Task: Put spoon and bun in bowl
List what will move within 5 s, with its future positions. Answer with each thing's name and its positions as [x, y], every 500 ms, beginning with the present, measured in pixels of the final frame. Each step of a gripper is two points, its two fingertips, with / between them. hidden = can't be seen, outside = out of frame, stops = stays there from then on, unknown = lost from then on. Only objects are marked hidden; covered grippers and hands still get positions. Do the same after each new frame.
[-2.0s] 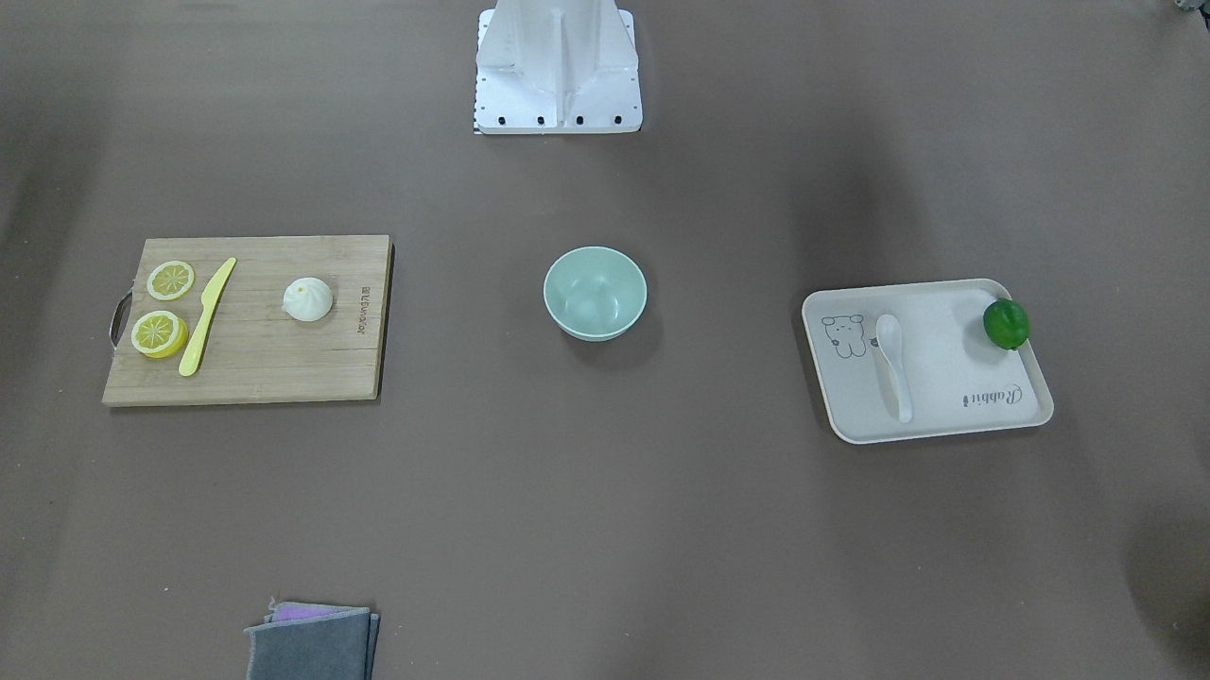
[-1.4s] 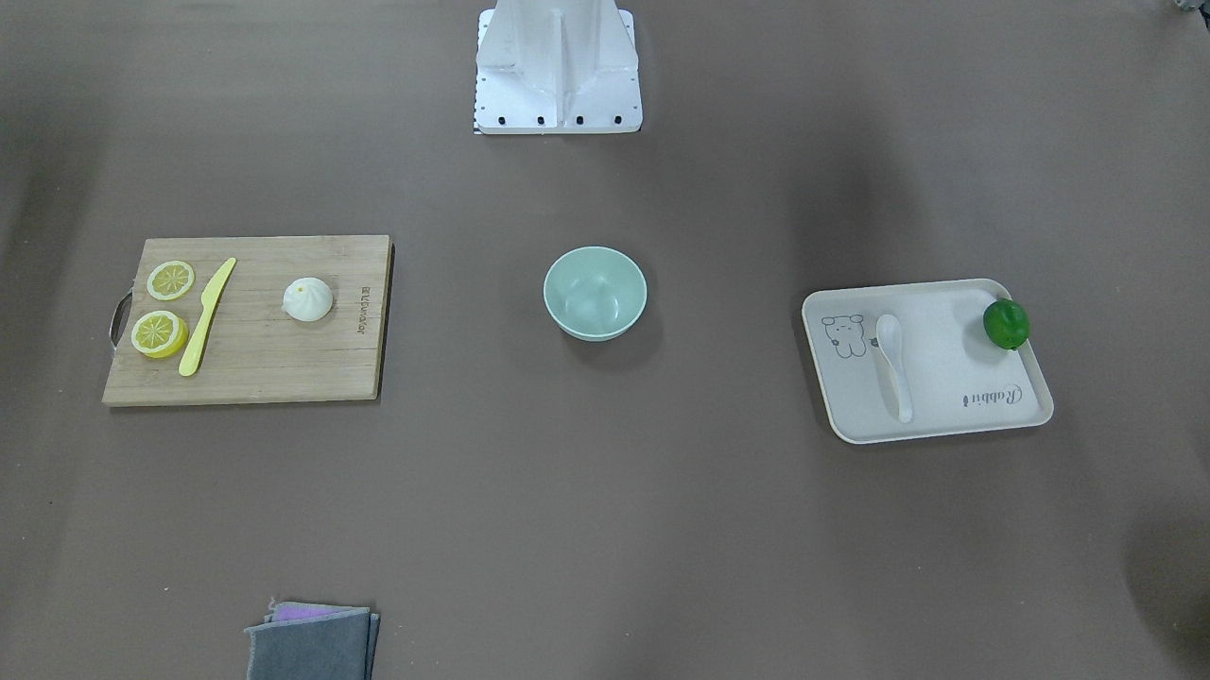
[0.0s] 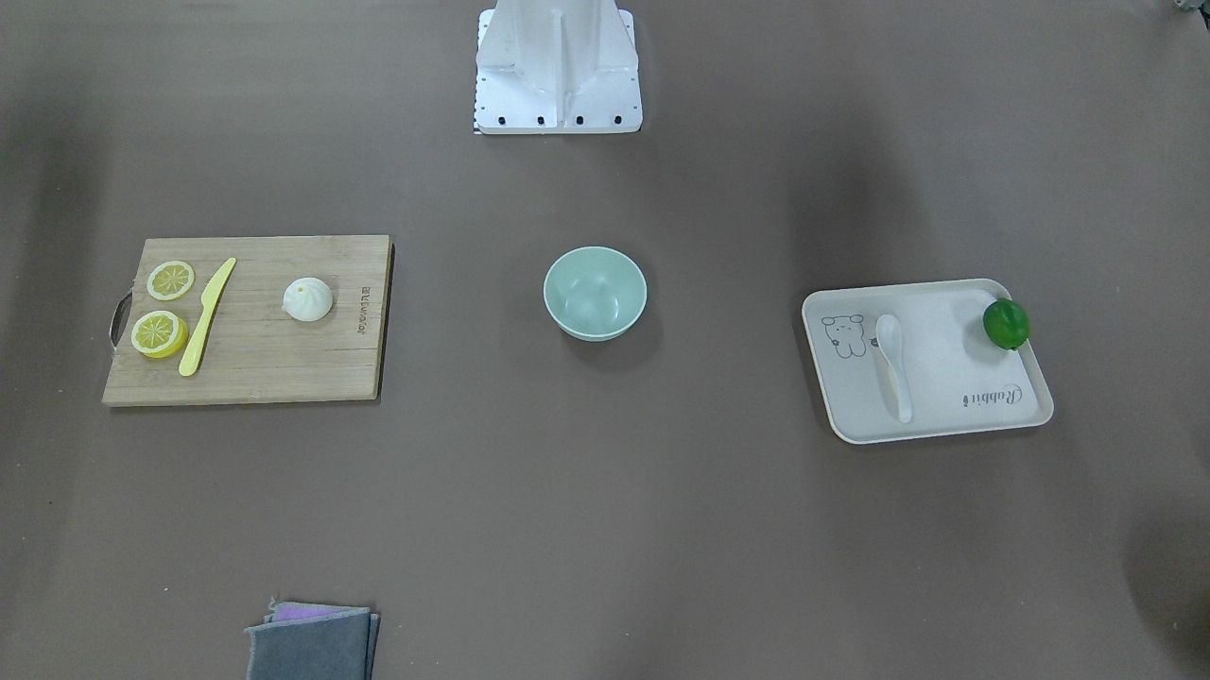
white spoon: [890, 365] [890, 365] [890, 365] [890, 365] [890, 365] [853, 358] [796, 347] [733, 335] [649, 317] [610, 310] [605, 311]
robot's left gripper: outside outside/[1176, 252] [1061, 344]/[991, 340] [962, 392]/[901, 388] [920, 383]/[871, 379] [906, 380]/[882, 378] [869, 372]/[857, 370] [730, 347]/[718, 345] [631, 324]/[619, 322] [620, 320]/[594, 317] [648, 320]/[582, 315]
robot's right gripper: outside outside outside [134, 237]/[53, 254] [175, 240]/[96, 257] [178, 240]/[100, 256] [196, 246]/[117, 262] [248, 257]/[173, 271] [266, 257]/[194, 272] [288, 264]/[217, 279] [313, 286]/[256, 300]

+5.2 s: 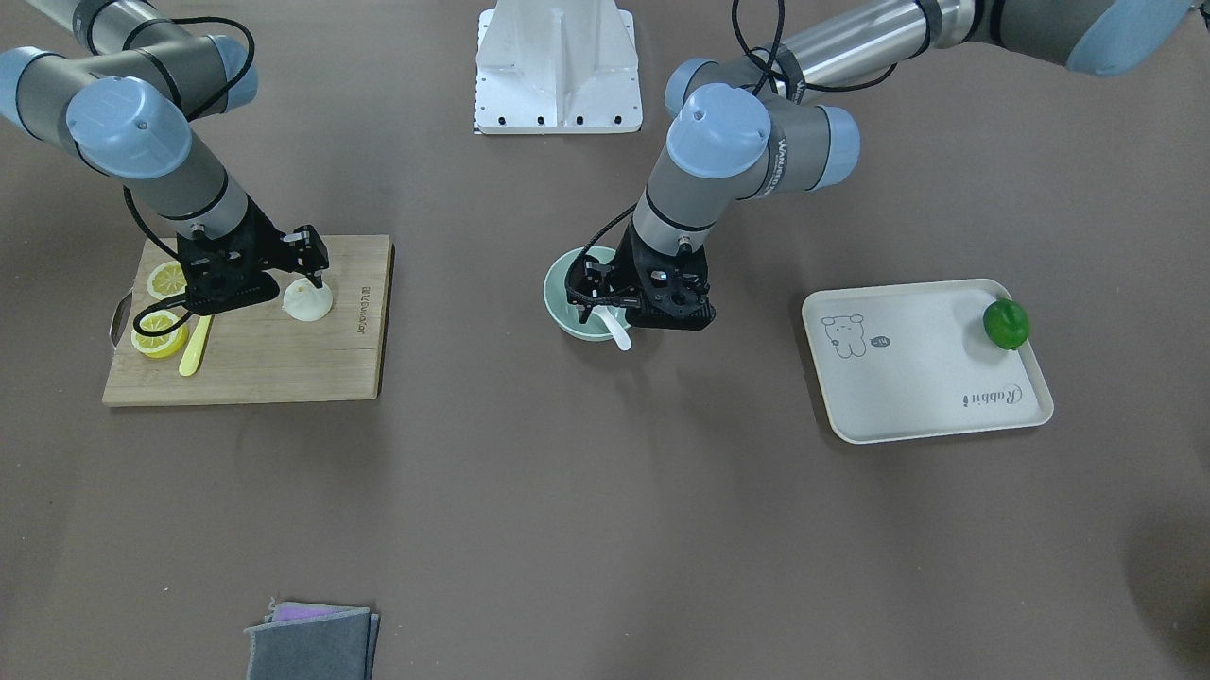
white bun: [308, 298] [311, 297] [322, 296] [408, 293] [493, 290] [569, 287] stops
robot's left gripper: [650, 322]/[584, 317] [654, 324]/[588, 319] [658, 325]/[592, 320] [756, 316]/[690, 305] [860, 321]/[793, 307] [874, 324]/[807, 311] [971, 334]/[899, 319] [1155, 314]/[1076, 292] outside outside outside
robot's right gripper: [317, 287]/[262, 300] [323, 285]/[278, 296] [316, 288]/[309, 290] [438, 270]/[430, 272] [573, 264]/[567, 265] [596, 262]/[553, 269] [461, 290]/[389, 301] [214, 311]/[132, 331] outside outside outside

